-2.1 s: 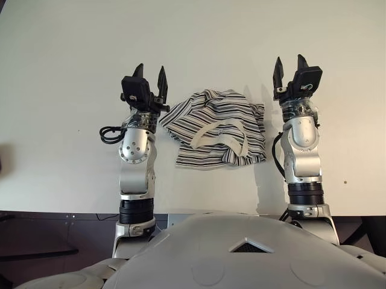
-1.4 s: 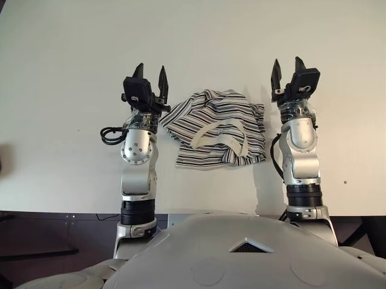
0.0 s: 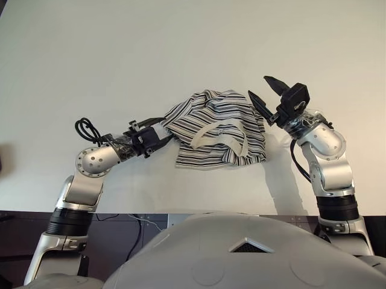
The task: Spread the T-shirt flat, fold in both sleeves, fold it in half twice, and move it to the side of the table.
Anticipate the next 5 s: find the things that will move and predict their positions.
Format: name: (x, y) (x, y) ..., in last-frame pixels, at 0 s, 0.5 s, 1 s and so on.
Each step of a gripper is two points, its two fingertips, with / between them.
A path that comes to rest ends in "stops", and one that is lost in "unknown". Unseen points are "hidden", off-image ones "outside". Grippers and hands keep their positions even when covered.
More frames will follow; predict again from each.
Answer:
striped T-shirt: (217, 130) (217, 130) (218, 130) (219, 127) (219, 128) (219, 127) (224, 85) (229, 42) (230, 15) (227, 76) (229, 125)
left gripper: (166, 119)/(174, 135) (169, 120)/(174, 131) (173, 120)/(173, 126) (173, 90)/(175, 99) (173, 93)/(176, 101) (171, 92)/(174, 100) outside outside outside (151, 49)/(152, 59) (174, 154)/(173, 162)
right gripper: (249, 90)/(264, 76) (250, 92)/(265, 78) (251, 94)/(267, 80) (255, 164)/(262, 146) (254, 157)/(261, 141) (259, 153)/(259, 145) outside outside outside (312, 96)/(313, 88) (300, 172)/(298, 164)

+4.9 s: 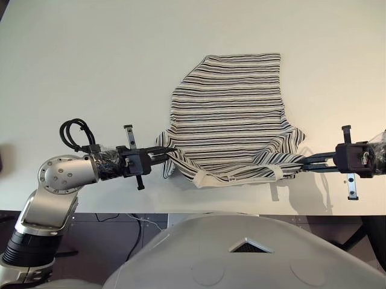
striped T-shirt: (229, 123) (229, 133) (228, 137) (228, 137) (230, 137) (231, 136) (232, 135) (232, 135) (231, 136) (229, 137) (227, 137)
left gripper: (173, 149)/(173, 156) (180, 176)/(175, 186) (172, 169)/(171, 181) (152, 121)/(158, 131) (149, 71)/(164, 87) (160, 56)/(177, 73) (172, 59)/(187, 76) (173, 52)/(188, 69) (176, 55)/(191, 72) (168, 60)/(182, 78) (156, 47)/(166, 67)
right gripper: (300, 168)/(299, 161) (300, 189)/(297, 176) (317, 143)/(317, 128) (234, 94)/(236, 79) (225, 90)/(227, 74) (237, 102)/(238, 89) (241, 112)/(242, 100) (240, 114)/(240, 102) (239, 115)/(239, 103) (238, 116)/(237, 105) (238, 103)/(239, 89)

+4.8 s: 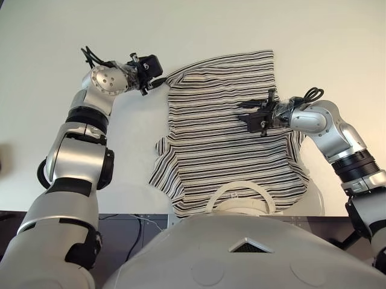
striped T-shirt: (227, 137) (227, 137) (226, 135) (225, 134) (228, 129) (226, 125) stops
left gripper: (154, 60)/(168, 78) (159, 28)/(165, 51) (159, 24)/(164, 48) (159, 19)/(164, 44) (178, 31)/(185, 55) (189, 77)/(195, 95) (185, 106)/(190, 122) (183, 106)/(188, 122) (153, 98)/(164, 112) (125, 144)/(142, 148) (142, 154)/(153, 152)
right gripper: (237, 117)/(236, 105) (239, 81)/(242, 66) (240, 79)/(243, 65) (241, 78)/(244, 63) (248, 71)/(252, 57) (284, 104)/(287, 91) (300, 143)/(301, 130) (292, 149)/(293, 136) (310, 125)/(315, 115) (337, 71)/(350, 67) (332, 58)/(346, 53)

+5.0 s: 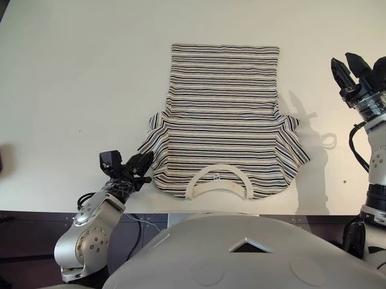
left gripper: (142, 154)/(153, 152) (146, 145)/(153, 144) (157, 140)/(161, 141) (187, 146)/(190, 149) (186, 132)/(190, 136) (185, 118)/(189, 122) (175, 128)/(180, 133) (170, 140)/(176, 145) (174, 143)/(180, 149) (174, 139)/(180, 145) (177, 138)/(183, 143)
right gripper: (332, 58)/(346, 53) (325, 65)/(338, 60) (316, 71)/(329, 66) (308, 70)/(320, 64) (305, 67)/(317, 61) (302, 65)/(314, 58) (309, 119)/(317, 115) (309, 160)/(316, 158) (302, 160)/(308, 158) (304, 142)/(307, 140) (276, 145)/(279, 142)

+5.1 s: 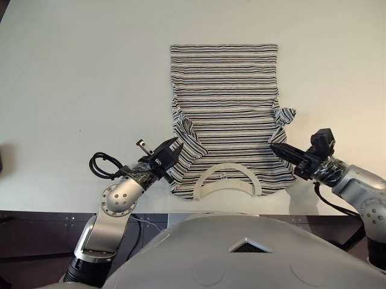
striped T-shirt: (229, 122) (228, 122) (228, 122) (227, 122) (227, 122) (227, 122) (227, 122) (227, 122) (228, 123) (231, 129) (237, 138)
left gripper: (178, 137)/(184, 143) (180, 142)/(185, 149) (182, 148)/(187, 155) (182, 156)/(184, 166) (182, 166)/(180, 178) (181, 174)/(178, 187) (182, 176)/(179, 187) (184, 177)/(180, 186) (184, 179)/(181, 186) (180, 181)/(177, 188) (175, 177)/(173, 185)
right gripper: (270, 146)/(272, 143) (270, 148)/(273, 144) (271, 149)/(273, 144) (280, 153)/(282, 147) (291, 157)/(294, 149) (299, 161)/(302, 152) (297, 167)/(296, 155) (295, 173)/(290, 158) (294, 179)/(286, 163) (297, 186)/(289, 178) (317, 186)/(313, 177)

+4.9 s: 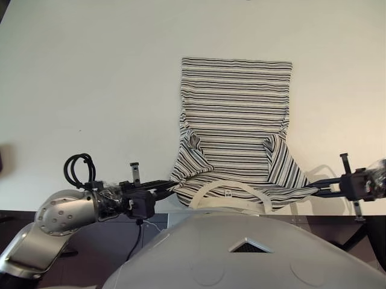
striped T-shirt: (238, 137) (234, 142) (232, 124) (225, 116) (220, 123) (216, 131) (215, 130) (216, 125) (217, 120) stops
left gripper: (179, 182)/(176, 190) (162, 157)/(161, 169) (173, 85)/(175, 93) (168, 70)/(176, 80) (172, 86)/(172, 98) (175, 102)/(168, 115) (175, 120)/(168, 134) (173, 139)/(170, 153) (174, 152)/(173, 166) (182, 151)/(178, 166) (185, 157)/(182, 166)
right gripper: (312, 194)/(308, 185) (334, 157)/(337, 145) (289, 89)/(293, 81) (281, 88)/(285, 82) (269, 119)/(270, 113) (256, 150)/(256, 144) (256, 162)/(255, 153) (264, 161)/(264, 148) (268, 160)/(269, 144) (264, 158)/(264, 143) (262, 160)/(263, 143)

